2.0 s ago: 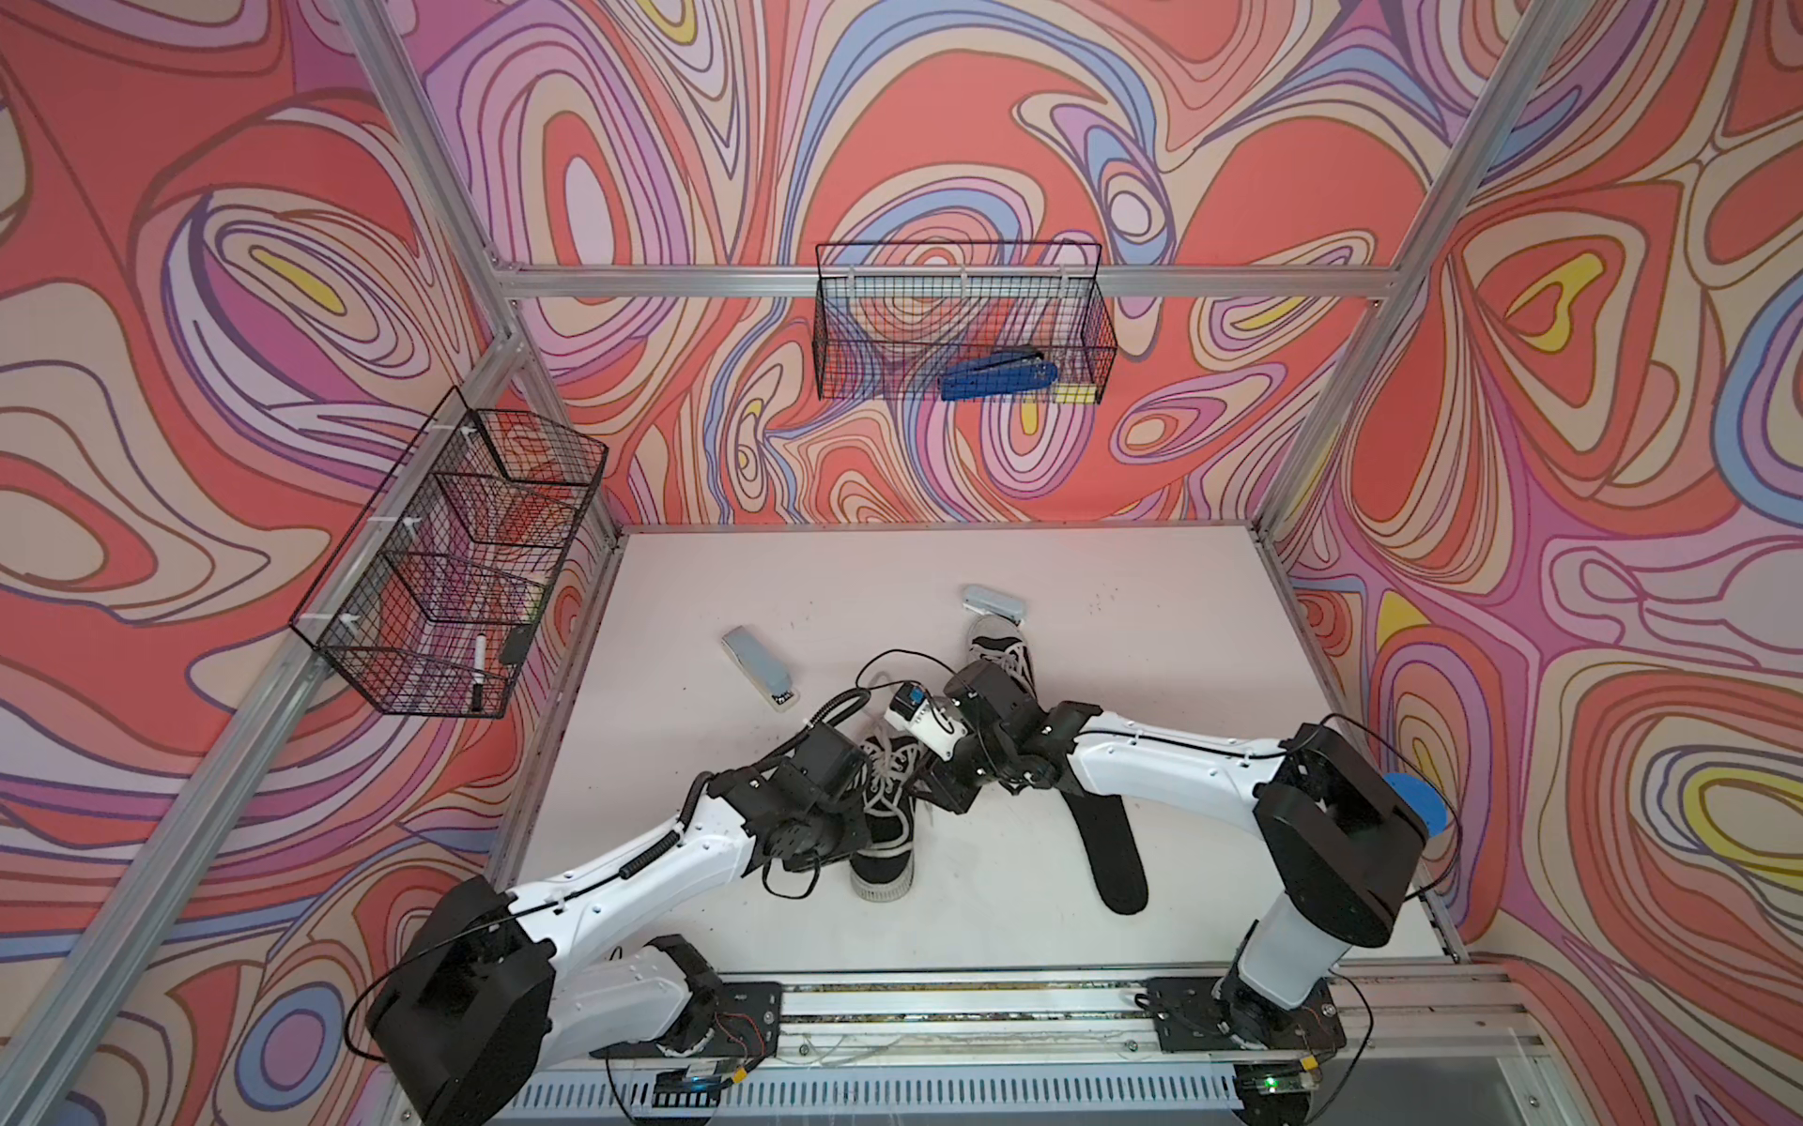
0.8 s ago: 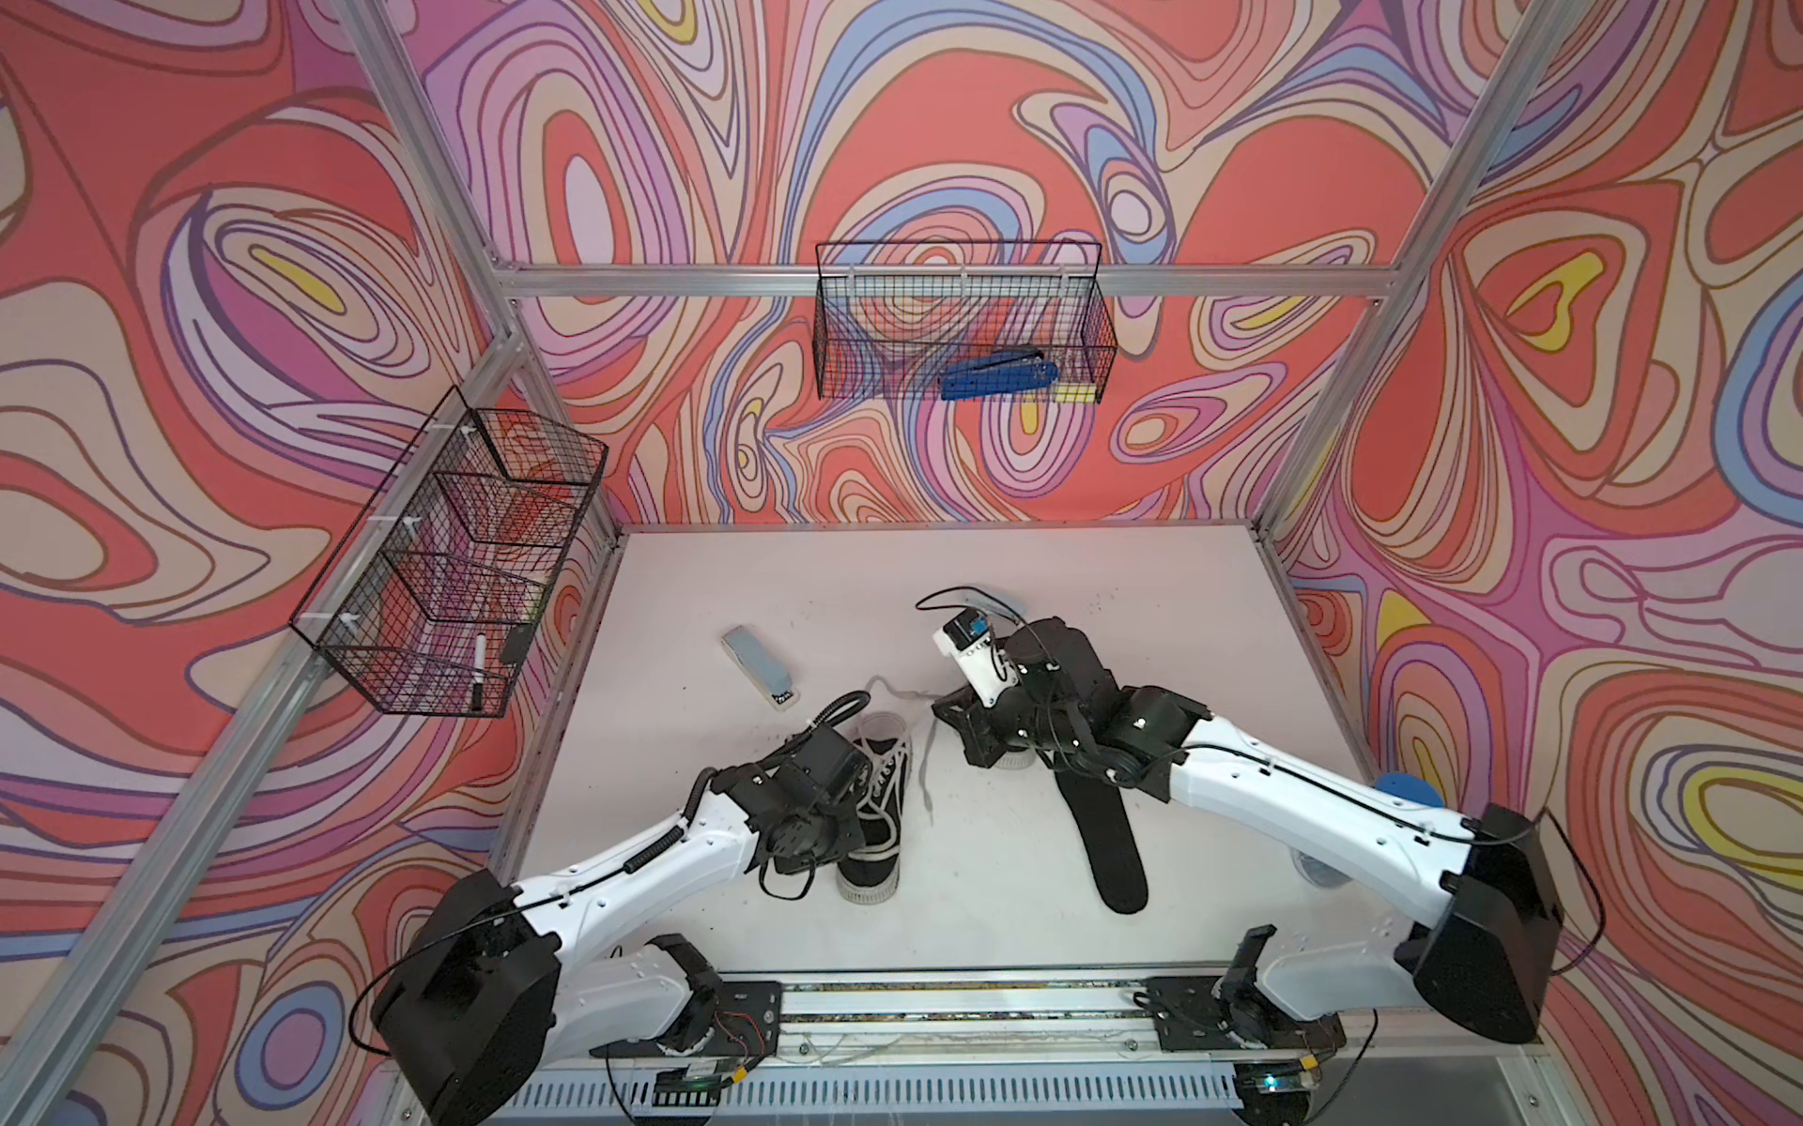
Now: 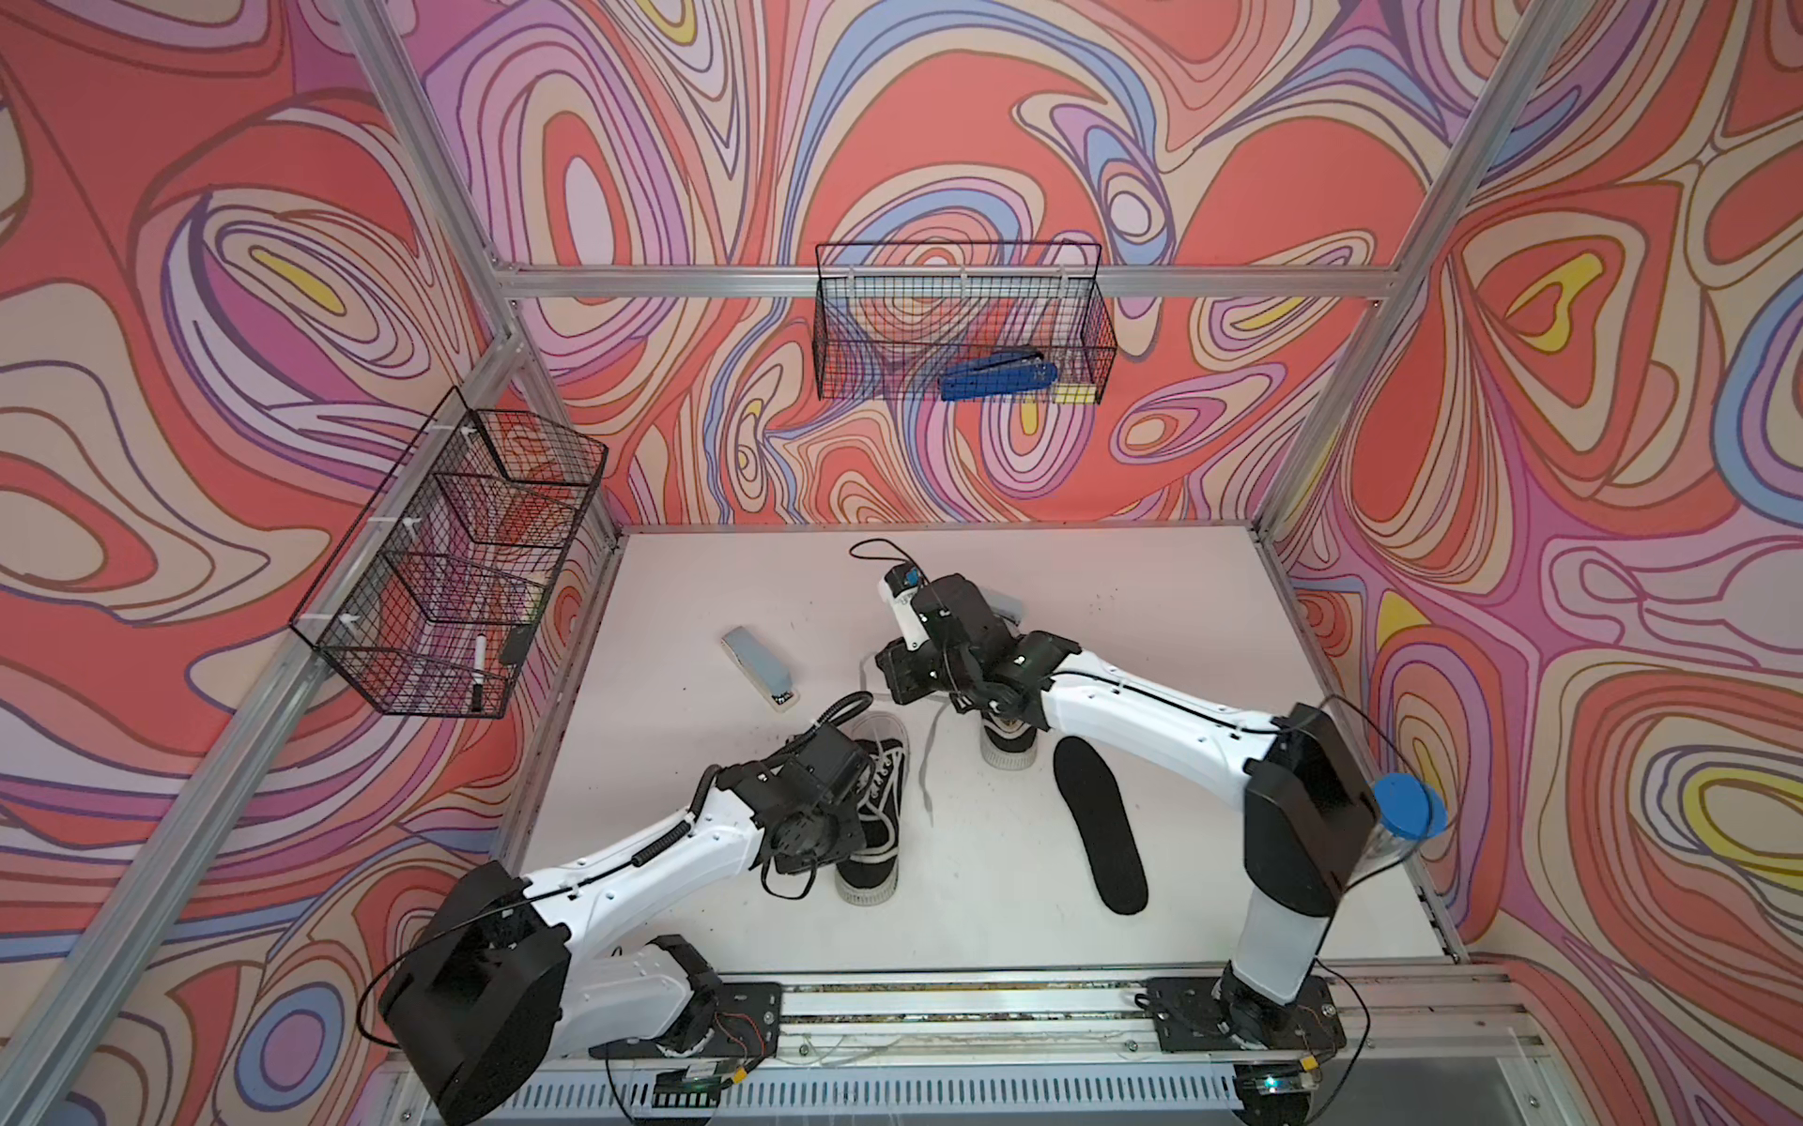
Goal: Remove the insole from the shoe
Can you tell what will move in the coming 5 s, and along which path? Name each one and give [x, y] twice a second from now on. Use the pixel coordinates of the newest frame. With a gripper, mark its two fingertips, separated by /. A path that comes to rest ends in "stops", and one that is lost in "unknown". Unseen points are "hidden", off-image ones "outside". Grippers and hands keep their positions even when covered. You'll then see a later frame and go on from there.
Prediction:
robot's left gripper: [837, 843]/[843, 841] [808, 818]/[853, 804] [807, 835]/[852, 826] [847, 831]/[847, 831] [871, 816]/[871, 816] stops
robot's right gripper: [878, 659]/[885, 657] [908, 727]/[945, 717] [878, 833]/[913, 823] [904, 823]/[905, 823] [938, 797]/[940, 796] [923, 785]/[953, 783] [866, 755]/[893, 783] [875, 758]/[899, 796] [876, 749]/[897, 784] [871, 738]/[888, 766] [853, 714]/[873, 744]

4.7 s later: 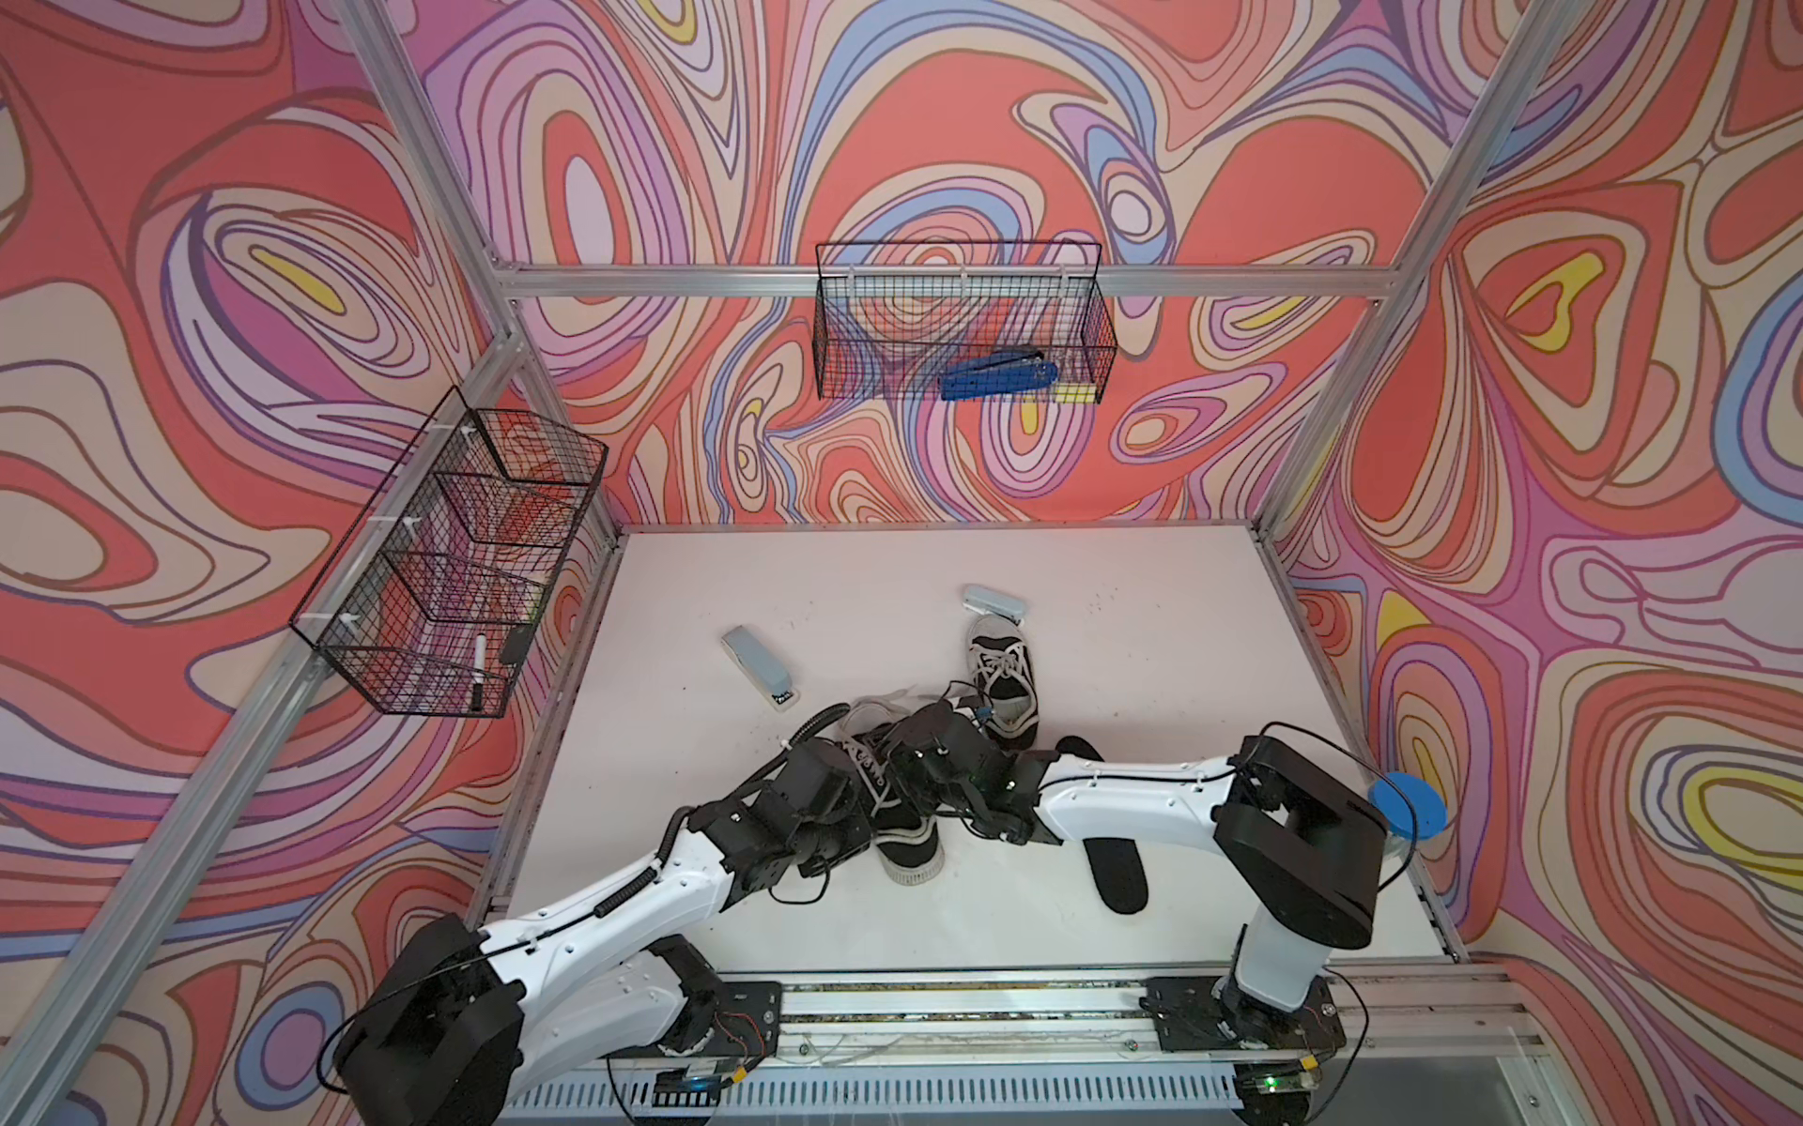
black sneaker with white laces: [890, 791] [885, 785] [873, 794] [868, 816] [868, 816] [868, 816] [868, 816] [868, 821] [868, 822] [873, 817] [907, 779]
robot's left gripper: [874, 828]/[874, 828] [871, 827]/[871, 827] [862, 831]/[862, 831] [851, 861]/[851, 861] [853, 861]/[853, 861] [856, 857]/[856, 857] [855, 857]/[855, 857] [848, 853]/[848, 853] [845, 855]/[845, 855] [863, 843]/[863, 843] [894, 809]/[894, 809]
robot's right gripper: [867, 736]/[884, 764] [842, 701]/[865, 731] [843, 669]/[871, 696] [870, 586]/[899, 602] [914, 602]/[944, 605] [898, 781]/[907, 778] [872, 821]/[875, 820] [863, 855]/[887, 848] [859, 863]/[879, 856] [888, 832]/[888, 832] [927, 793]/[927, 793]

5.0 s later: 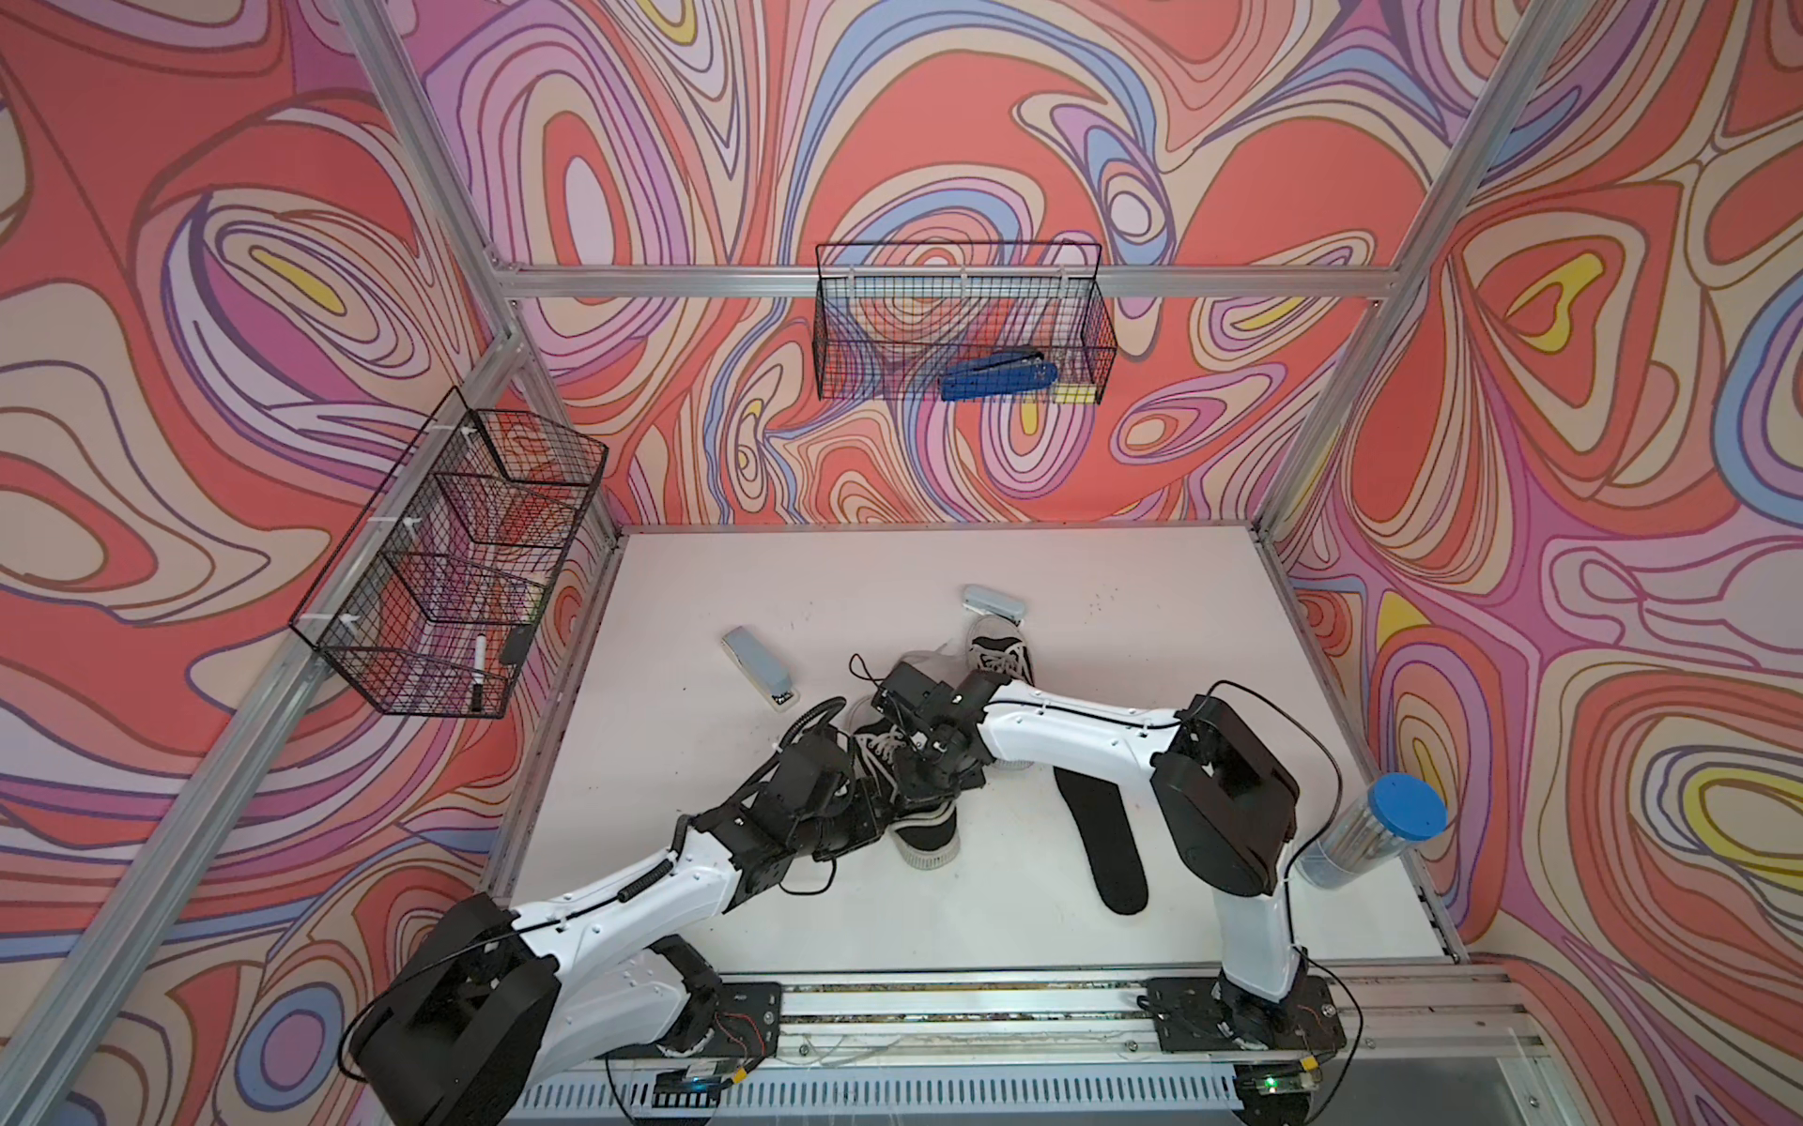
robot's right gripper: [924, 794]/[925, 794] [897, 802]/[929, 793] [912, 799]/[922, 796] [915, 793]/[916, 793] [923, 788]/[923, 788] [889, 807]/[921, 798] [896, 816]/[925, 802] [908, 805]/[924, 798] [909, 801]/[916, 798] [906, 793]/[908, 792] [908, 784]/[909, 784]

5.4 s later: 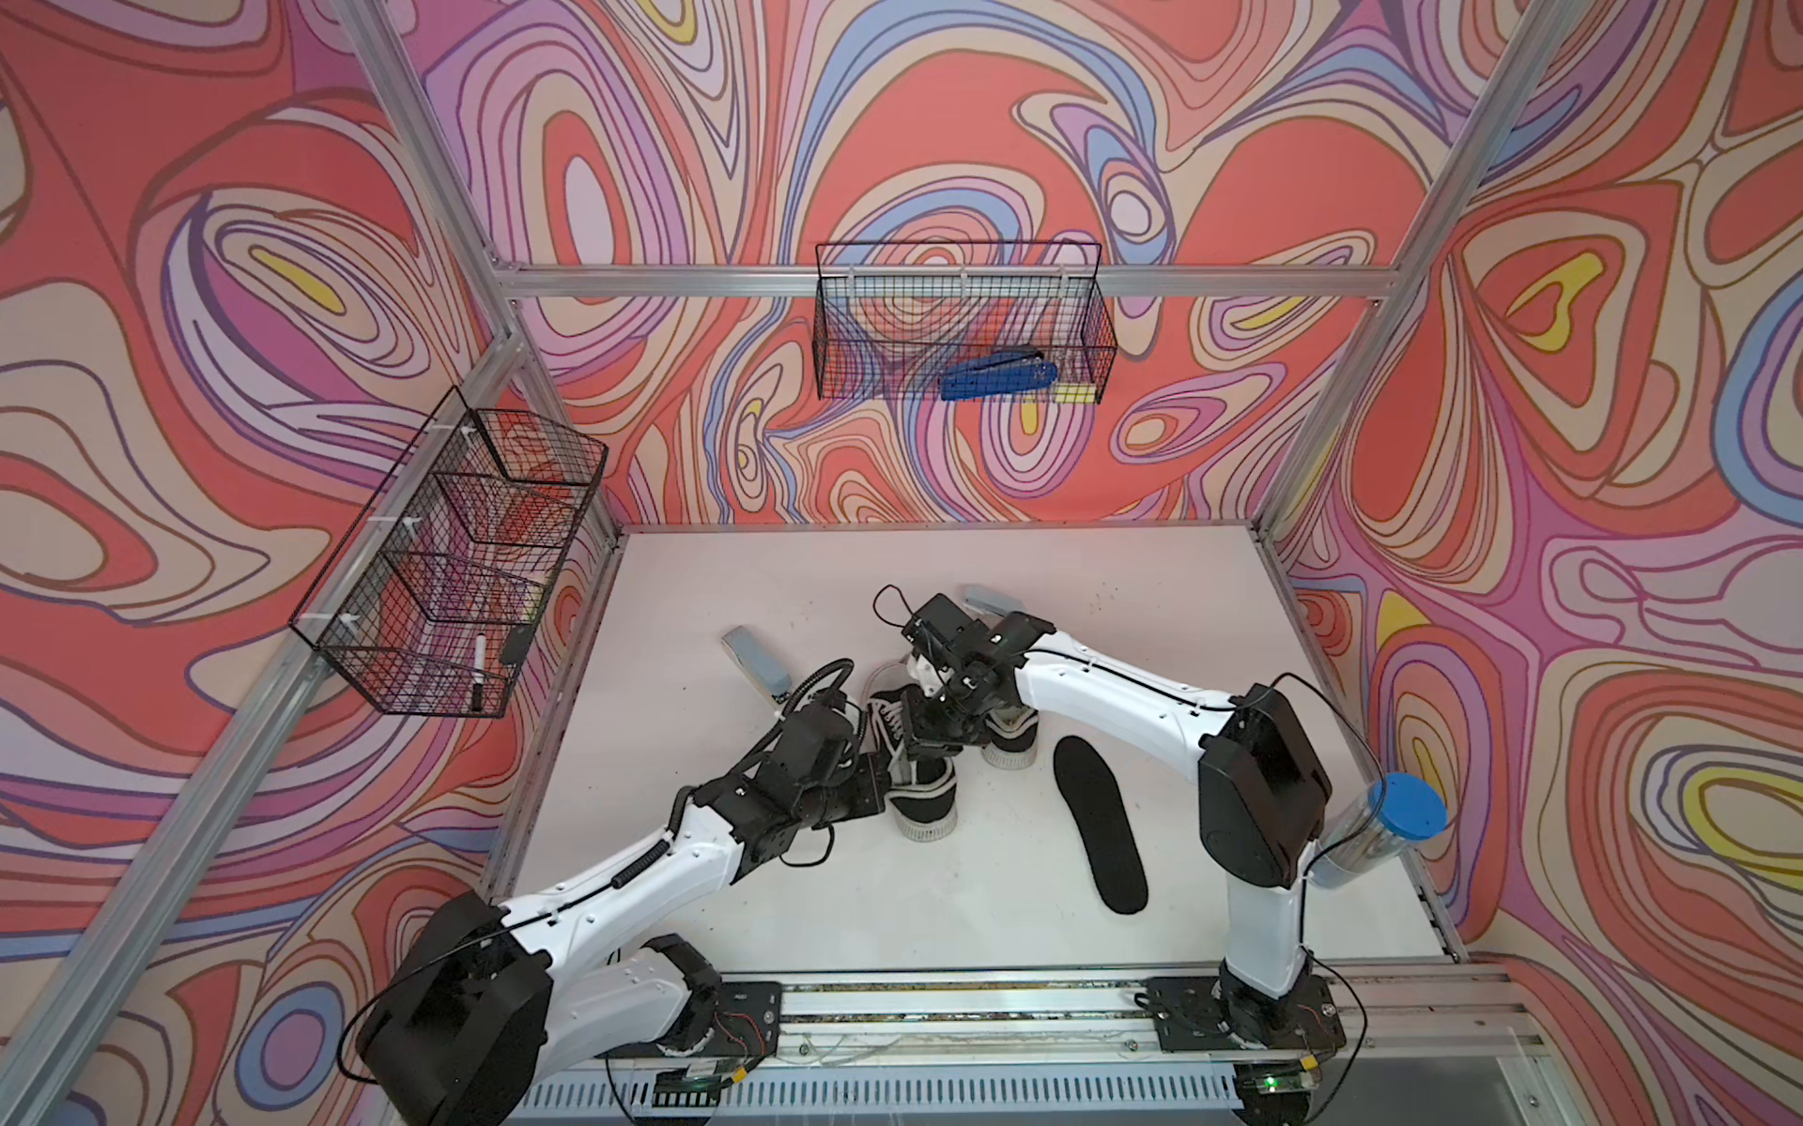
black sneaker with white laces: [913, 754] [913, 766] [906, 768] [904, 772] [901, 777] [901, 779] [901, 780] [904, 782] [898, 791] [877, 805] [883, 796]
robot's left gripper: [889, 782]/[889, 782] [892, 802]/[892, 802] [883, 790]/[883, 790] [888, 808]/[888, 808] [893, 808]/[893, 808] [893, 809]/[893, 809] [891, 810]/[891, 810] [883, 812]/[883, 812] [876, 800]/[876, 800] [856, 811]/[856, 811] [841, 806]/[841, 806]
robot's right gripper: [910, 754]/[911, 755] [907, 753]/[907, 753] [906, 730]/[906, 730] [887, 763]/[893, 766] [925, 731]/[945, 732] [905, 815]/[922, 793] [903, 806]/[907, 801] [897, 784]/[898, 782] [909, 810]/[910, 809] [873, 863]/[874, 862] [900, 862]/[900, 861]

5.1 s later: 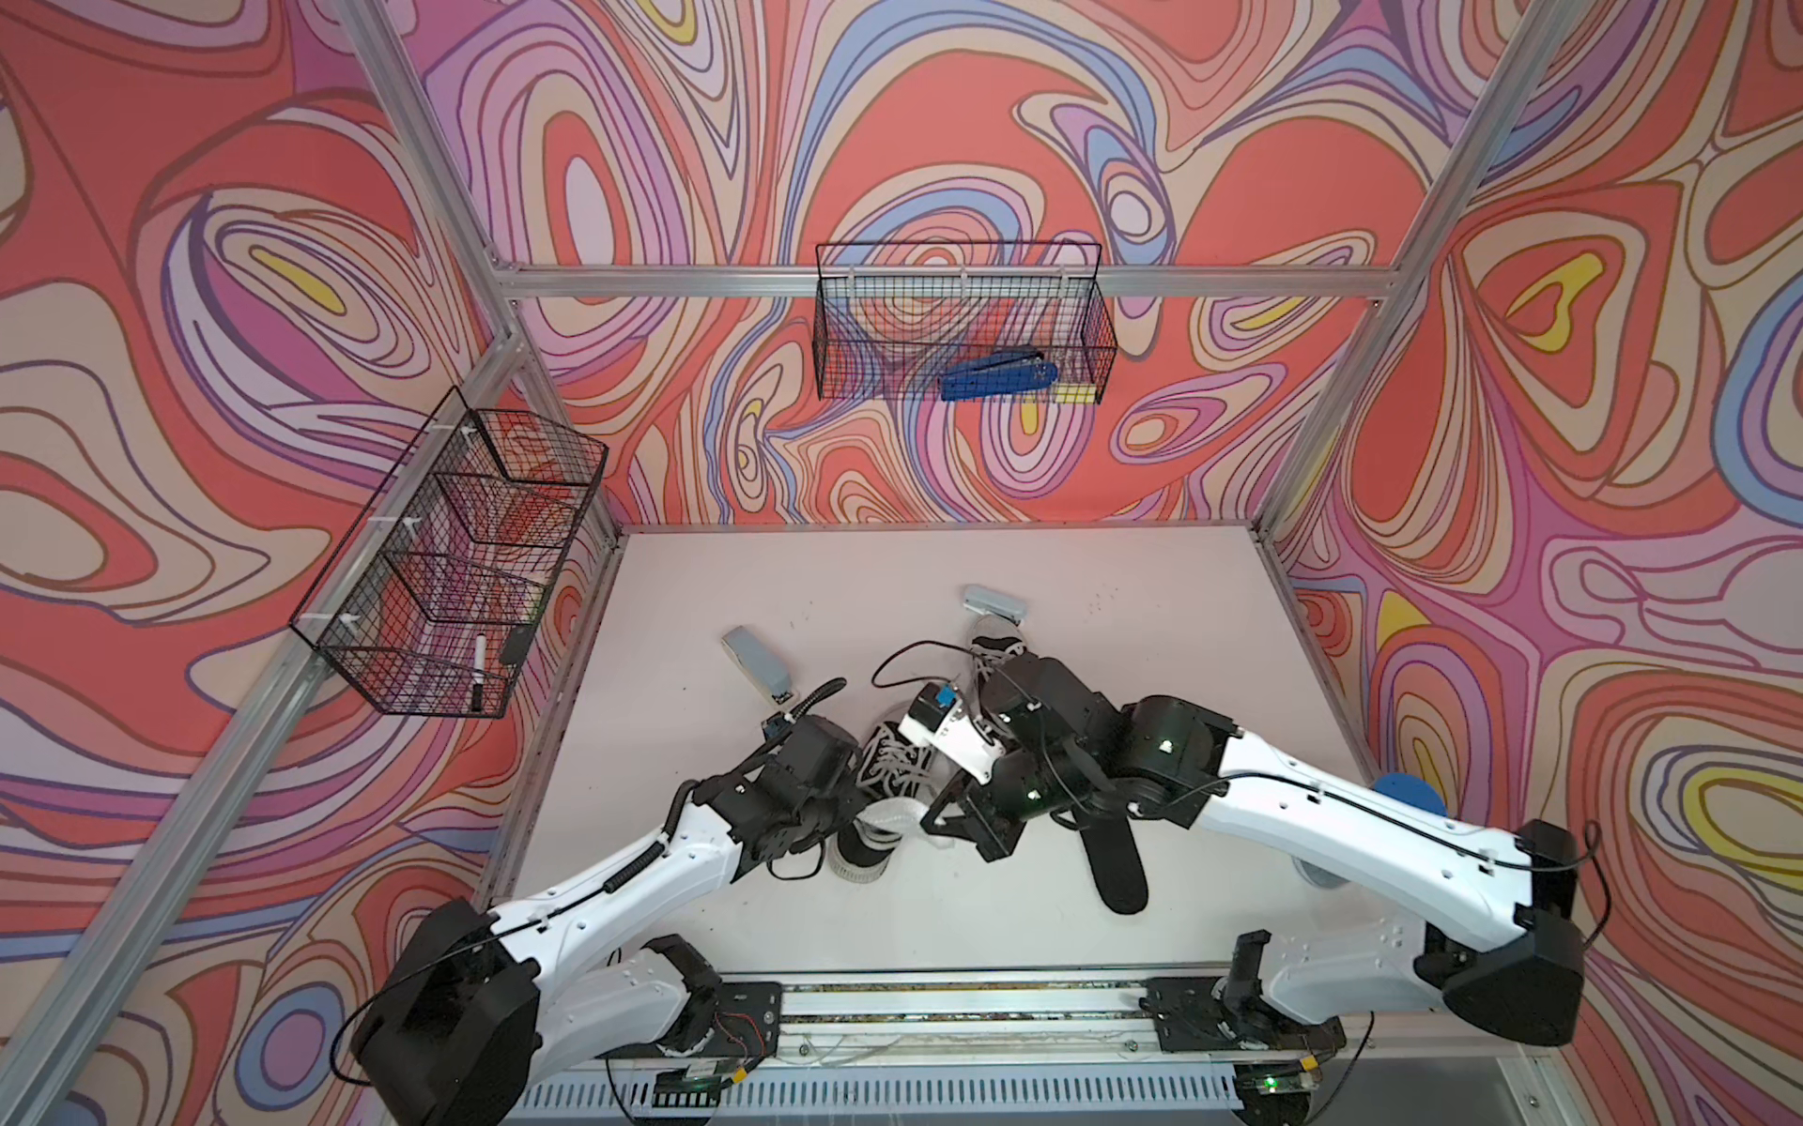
black sneaker with white laces: [885, 794] [923, 731] [937, 707] stops
black insole: [899, 814] [1034, 799] [1066, 800] [1051, 809] [1016, 844] [1011, 855] [1009, 858] [1015, 859] [1031, 857] stops
robot's left gripper: [847, 798]/[847, 798] [894, 736]/[894, 736] [918, 726]/[919, 725] [887, 705]/[909, 688] [827, 755]/[851, 735] [816, 771]/[841, 751] [814, 776]/[839, 756] [810, 777]/[836, 756] [807, 780]/[832, 760] [762, 770]/[799, 745] [656, 753]/[722, 720]
robot's right gripper: [924, 826]/[925, 825] [1033, 741]/[1034, 740] [1059, 808]/[1060, 807] [1049, 839]/[1051, 837] [1024, 882]/[1024, 880] [1006, 929]/[1023, 904] [988, 913]/[1063, 888] [980, 897]/[1053, 884] [1026, 896]/[1078, 885] [1006, 821]/[1079, 812] [1165, 690]/[1236, 703]

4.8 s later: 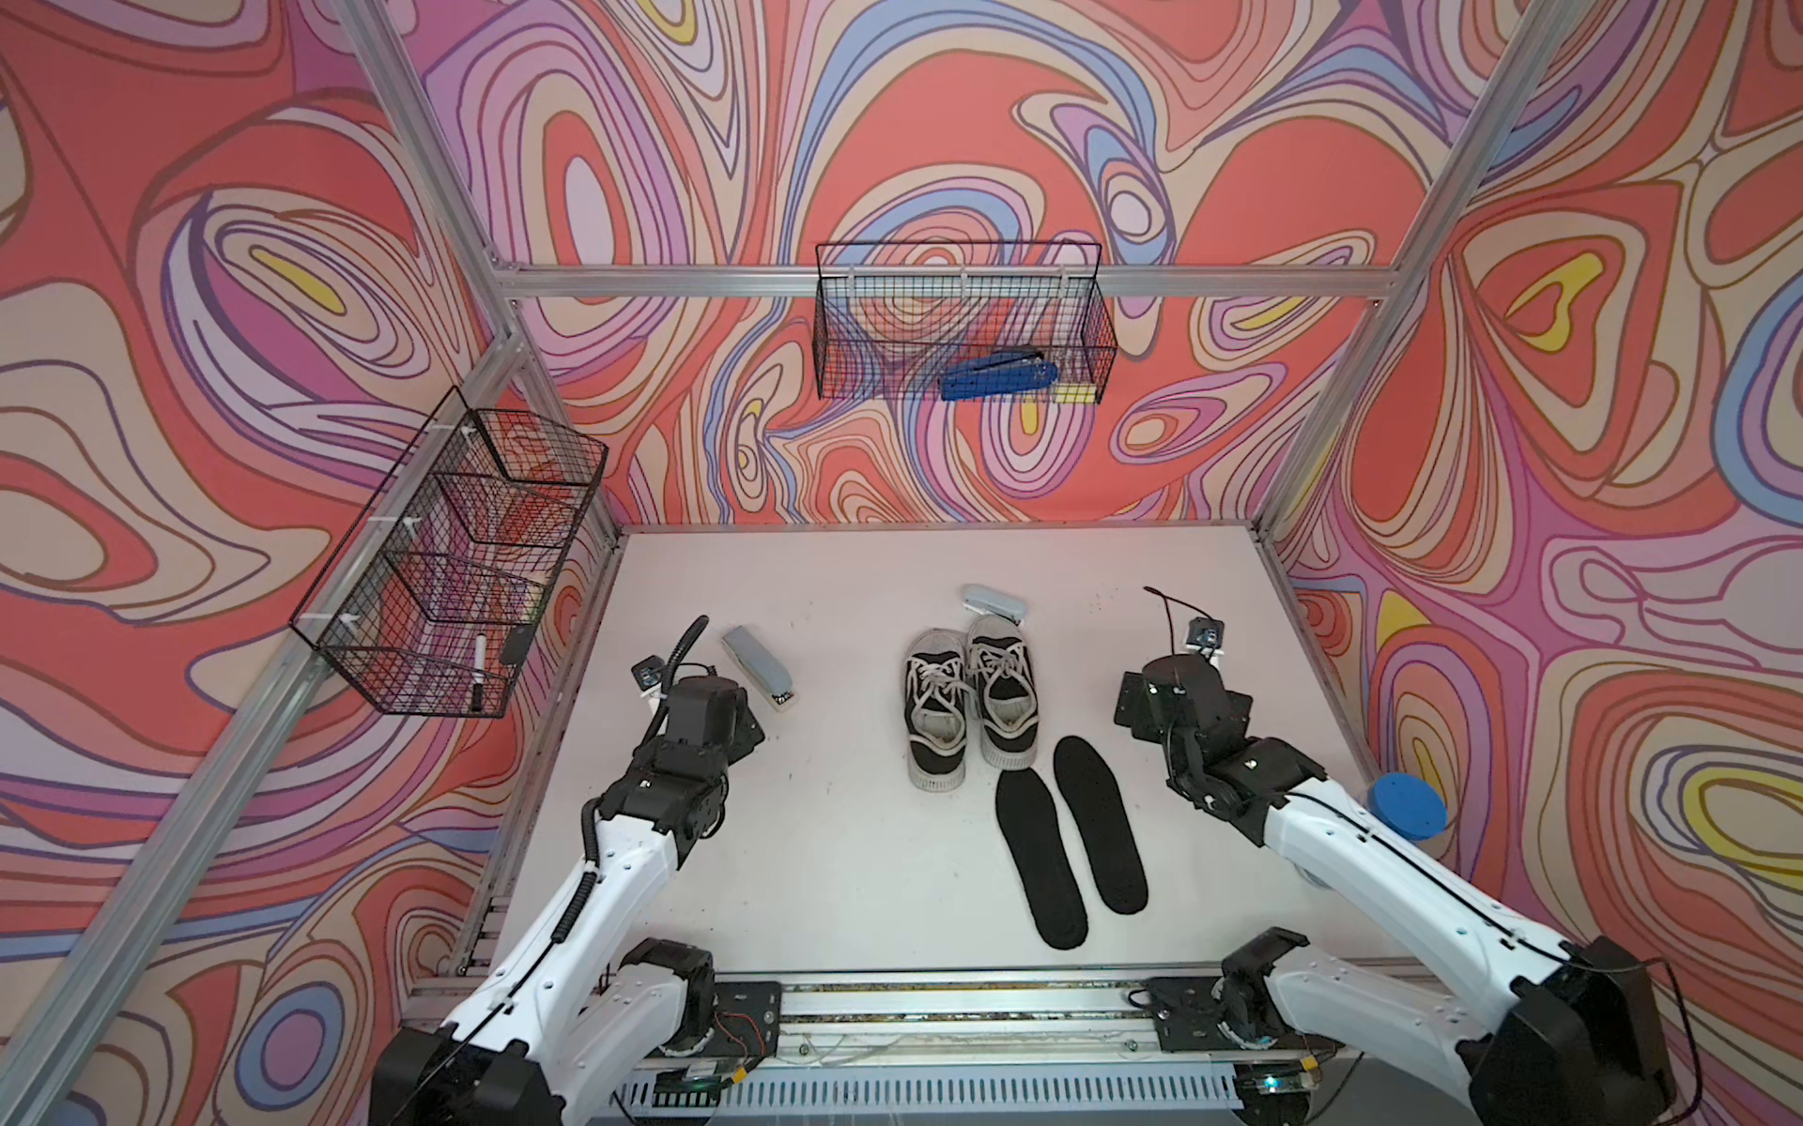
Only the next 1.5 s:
robot's left gripper: [675, 740]/[734, 706] [663, 715]/[732, 695] [690, 700]/[756, 694] [685, 690]/[752, 683]
robot's right gripper: [1134, 680]/[1209, 695] [1138, 667]/[1204, 673] [1146, 650]/[1210, 657] [1139, 646]/[1202, 651]

